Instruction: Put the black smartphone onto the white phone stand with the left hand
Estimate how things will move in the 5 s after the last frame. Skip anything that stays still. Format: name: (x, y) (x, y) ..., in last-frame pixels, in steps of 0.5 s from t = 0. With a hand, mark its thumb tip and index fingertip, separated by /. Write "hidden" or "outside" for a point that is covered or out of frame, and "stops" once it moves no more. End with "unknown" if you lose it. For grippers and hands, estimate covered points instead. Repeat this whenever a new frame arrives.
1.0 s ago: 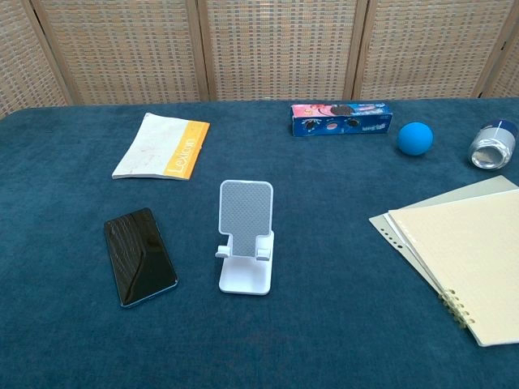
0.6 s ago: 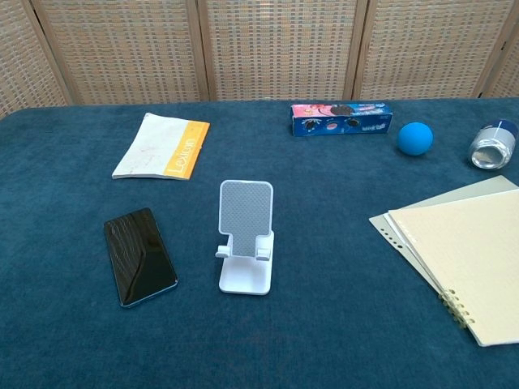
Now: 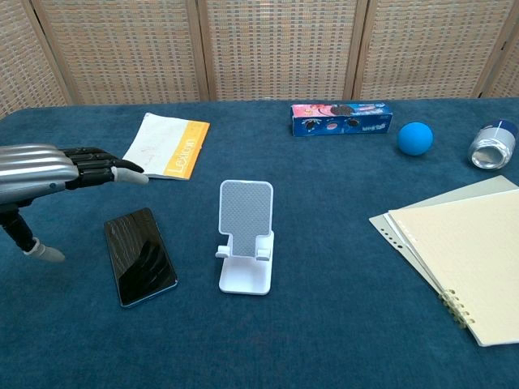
black smartphone: (139, 257) (139, 257) (139, 257) (139, 257) (137, 254) (126, 188) (166, 107) (210, 122) (247, 160) (252, 177) (255, 190)
left robot hand: (63, 259)/(148, 180) (88, 277)/(173, 229) (103, 271)/(177, 239) (106, 276)/(174, 251) (109, 273)/(170, 247) (100, 207)/(161, 182) (135, 119)/(204, 110) (181, 144)/(250, 149) (217, 182)/(285, 191) (221, 203)/(288, 213) (222, 221)/(289, 231)

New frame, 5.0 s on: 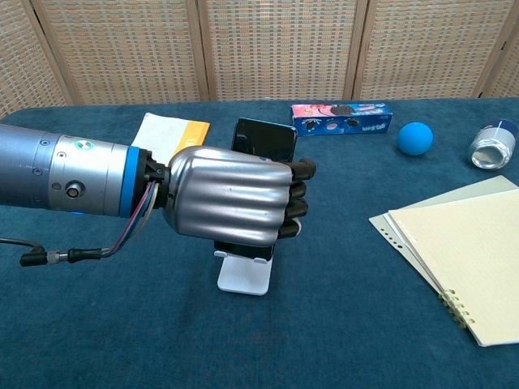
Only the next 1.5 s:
left robot hand: (222, 221)/(289, 231) (201, 210)/(328, 224) (114, 179)/(208, 173) (0, 166)/(37, 135)

